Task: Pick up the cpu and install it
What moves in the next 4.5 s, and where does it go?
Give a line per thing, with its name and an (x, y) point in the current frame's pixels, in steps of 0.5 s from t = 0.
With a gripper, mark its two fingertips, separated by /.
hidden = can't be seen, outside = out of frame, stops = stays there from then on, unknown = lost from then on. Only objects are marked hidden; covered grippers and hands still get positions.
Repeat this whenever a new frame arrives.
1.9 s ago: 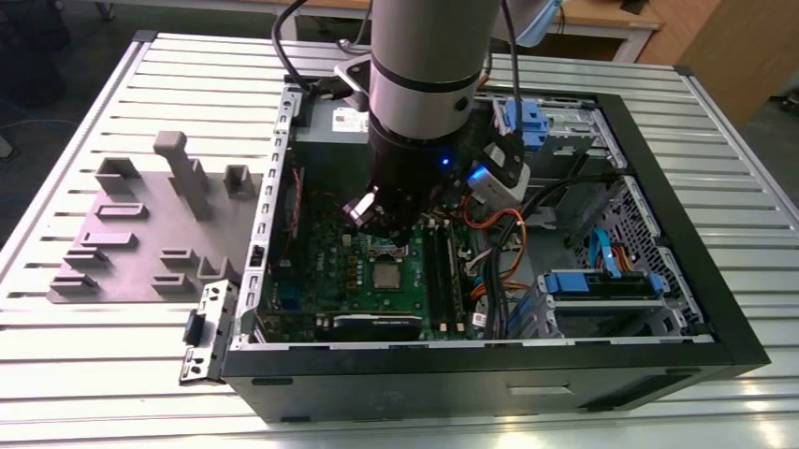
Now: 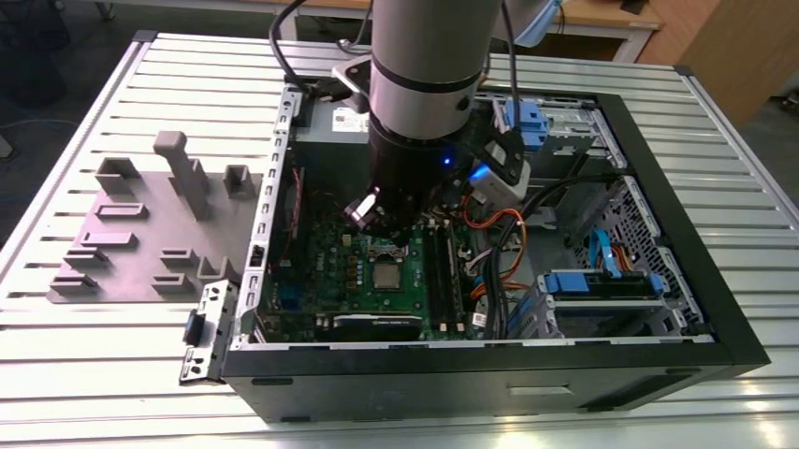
gripper: (404, 243)/(403, 244) (404, 244)/(403, 244) (409, 239)/(409, 239) (410, 239)/(410, 239) (410, 239)/(410, 240) (410, 239)/(410, 240) (410, 240)/(409, 240) (412, 241)/(412, 241) (419, 239)/(419, 240) (422, 236)/(421, 237)

